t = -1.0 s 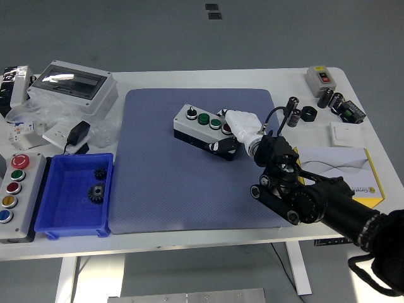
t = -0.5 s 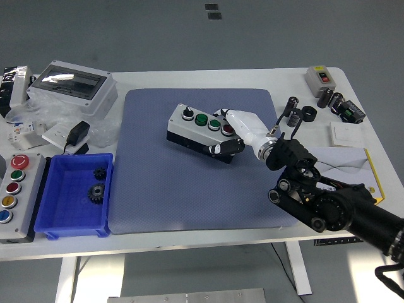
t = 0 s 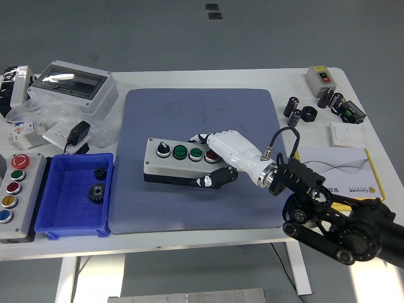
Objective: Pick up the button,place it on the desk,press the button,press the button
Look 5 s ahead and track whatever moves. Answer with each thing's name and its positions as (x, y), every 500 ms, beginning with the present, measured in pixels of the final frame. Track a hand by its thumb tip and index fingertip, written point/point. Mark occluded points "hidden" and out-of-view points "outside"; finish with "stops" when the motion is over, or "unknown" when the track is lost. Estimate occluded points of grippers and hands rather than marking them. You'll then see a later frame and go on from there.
grey four-button control box: (185, 163) (191, 171) (195, 170) (202, 168) stops
white and black robot hand: (192, 182)/(189, 141) (198, 189)/(194, 150) (201, 187)/(196, 149) (209, 184)/(196, 144) (217, 182)/(205, 144) (223, 173)/(212, 130) (221, 163)/(215, 139) (217, 162)/(211, 156) (215, 162)/(209, 157) (215, 160)/(207, 154) (216, 125)/(208, 115)

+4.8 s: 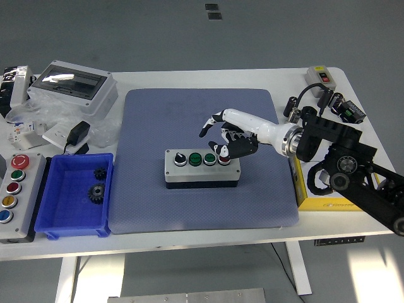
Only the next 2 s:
white and black robot hand: (210, 143)/(201, 136) (227, 97)/(220, 83) (276, 86)/(291, 57) (334, 72)/(334, 47) (360, 66)/(353, 50)

